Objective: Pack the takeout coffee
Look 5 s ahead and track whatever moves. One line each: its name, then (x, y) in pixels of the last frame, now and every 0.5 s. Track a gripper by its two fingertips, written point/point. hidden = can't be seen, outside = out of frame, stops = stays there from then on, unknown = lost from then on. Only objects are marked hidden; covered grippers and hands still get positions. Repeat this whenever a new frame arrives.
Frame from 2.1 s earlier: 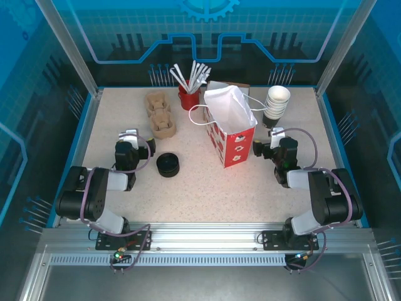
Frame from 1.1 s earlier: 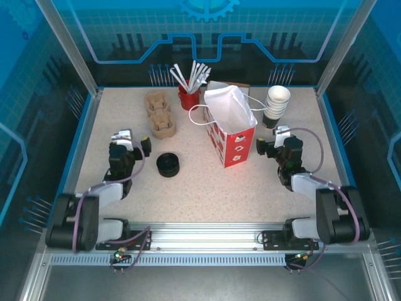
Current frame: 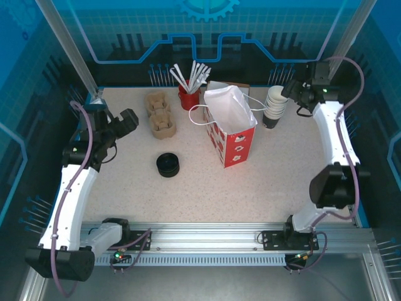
green paper cup: (277, 100) (277, 100) (277, 97) (278, 92) (278, 94) (277, 120) (275, 146) (246, 179) (220, 183) (208, 181) (203, 177)
robot's left gripper: (109, 128)/(131, 116) (115, 131)/(136, 120) (116, 132)/(137, 120) (116, 132)/(138, 120) (116, 129)/(137, 117) (114, 130)/(136, 119) (122, 141)/(143, 131) (131, 155)/(151, 145) (134, 157)/(153, 147) (140, 161)/(157, 151) (146, 164)/(162, 156)
robot's right gripper: (288, 91)/(307, 101) (284, 91)/(295, 97) (285, 97)/(288, 98) (287, 96)/(288, 96) (294, 82)/(294, 83) (309, 78)/(310, 78) (298, 137)/(298, 137) (258, 174)/(259, 174) (231, 176)/(231, 176) (219, 173)/(219, 173) (211, 170)/(212, 170)

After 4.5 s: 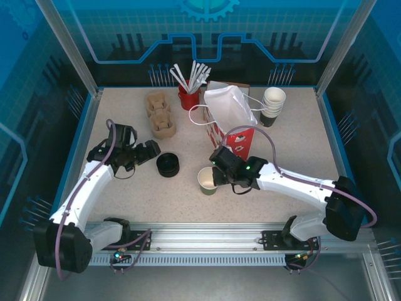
green paper cup: (208, 181) (203, 177) (198, 174) stops
black plastic cup lid: (167, 162) (167, 162) (167, 162) (167, 162) (167, 162) (168, 162) (169, 161) (169, 159) (177, 157) (187, 160) (191, 160)
robot's left gripper: (139, 161)/(157, 151) (146, 164)/(162, 156) (147, 165)/(163, 158) (149, 166)/(165, 160) (155, 166)/(165, 163) (157, 166)/(163, 164) (158, 165)/(161, 164) (157, 162)/(160, 162) (165, 159)/(167, 159) (175, 161)/(178, 161) (180, 161)/(182, 161)
robot's right gripper: (219, 173)/(219, 173) (211, 170)/(212, 170) (205, 167)/(211, 165) (206, 159)/(214, 157) (217, 159)/(225, 158) (224, 161)/(232, 161) (224, 162)/(231, 162) (222, 163)/(229, 163) (205, 159)/(215, 158) (198, 159)/(211, 159) (198, 156)/(209, 157)

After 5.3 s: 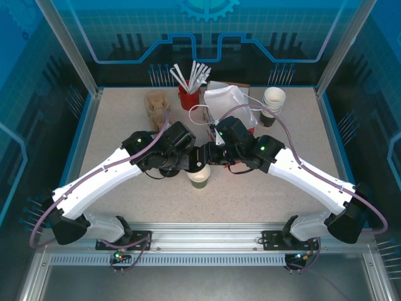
black plastic cup lid: (193, 160) (202, 159) (235, 166) (241, 178) (241, 181) (241, 182) (241, 183) (242, 183) (242, 182) (231, 172) (213, 165)
robot's left gripper: (181, 160)/(183, 160) (184, 154)/(197, 157) (207, 160)/(216, 176) (225, 165)/(227, 183) (228, 173)/(228, 186) (228, 176)/(228, 186) (230, 179)/(229, 186) (230, 181)/(230, 184) (230, 182)/(230, 183) (222, 173)/(222, 174) (201, 171)/(202, 172)
robot's right gripper: (199, 156)/(205, 156) (210, 157)/(212, 157) (243, 166)/(245, 167) (248, 178)/(249, 179) (247, 181)/(248, 182) (247, 182)/(248, 182) (247, 182)/(249, 183) (247, 183)/(249, 184) (246, 174)/(255, 178) (254, 161)/(263, 164) (248, 161)/(254, 163)

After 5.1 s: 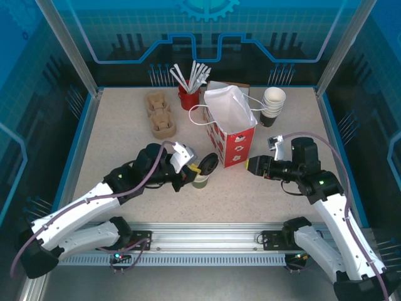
black plastic cup lid: (208, 164) (207, 150) (185, 135) (187, 135) (187, 135) (187, 135) (187, 135) (188, 135) (189, 134) (189, 127) (177, 126)
robot's left gripper: (199, 170)/(199, 171) (190, 168)/(190, 168) (188, 169)/(189, 170) (177, 143)/(186, 144) (178, 141)/(188, 138) (177, 143)/(187, 139) (178, 140)/(185, 136) (179, 142)/(185, 139) (182, 140)/(184, 139) (181, 133)/(183, 132) (168, 131)/(170, 130)
robot's right gripper: (245, 164)/(251, 165) (229, 167)/(235, 169) (226, 164)/(232, 166) (230, 165)/(238, 167) (235, 162)/(242, 164) (238, 161)/(245, 164) (241, 159)/(247, 162) (244, 160)/(250, 163) (246, 159)/(252, 163) (246, 160)/(253, 163) (237, 155)/(244, 157)

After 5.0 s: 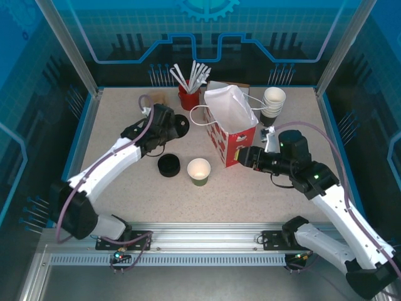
black plastic cup lid: (177, 126) (183, 150) (190, 156) (197, 162) (202, 162) (230, 167) (239, 176) (241, 179) (241, 180) (239, 177) (226, 163)
robot's left gripper: (168, 131)/(170, 130) (172, 152)/(174, 151) (182, 160)/(184, 160) (187, 161)/(189, 161) (188, 159)/(196, 160) (204, 156)/(213, 171) (226, 169)/(226, 185) (230, 172)/(229, 182) (232, 181)/(231, 186) (233, 180)/(232, 182) (214, 162)/(214, 163)
robot's right gripper: (236, 154)/(243, 157) (210, 152)/(219, 153) (204, 156)/(215, 156) (203, 156)/(213, 157) (209, 159)/(212, 160) (238, 167)/(240, 167) (248, 176)/(250, 177) (246, 177)/(248, 178) (246, 179)/(247, 180) (246, 173)/(252, 177) (258, 159)/(265, 162)

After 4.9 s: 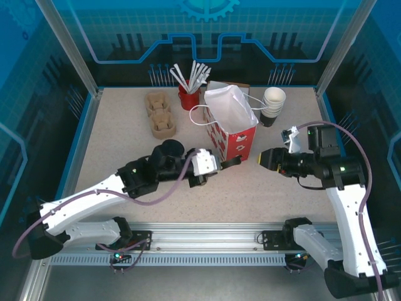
black plastic cup lid: (229, 163) (215, 163) (200, 164) (195, 165) (196, 166) (197, 167) stops
robot's left gripper: (220, 165)/(220, 167) (198, 162)/(199, 163) (188, 161)/(188, 161) (187, 164)/(188, 163) (188, 166)/(190, 165) (187, 167)/(190, 166) (187, 170)/(190, 168) (183, 174)/(189, 172) (182, 160)/(190, 157) (186, 165)/(195, 163) (188, 167)/(195, 165)
robot's right gripper: (258, 160)/(266, 163) (245, 168)/(252, 171) (225, 171)/(231, 173) (216, 168)/(223, 171) (212, 169)/(219, 171) (211, 169)/(219, 173) (208, 168)/(216, 171) (206, 168)/(216, 171) stops

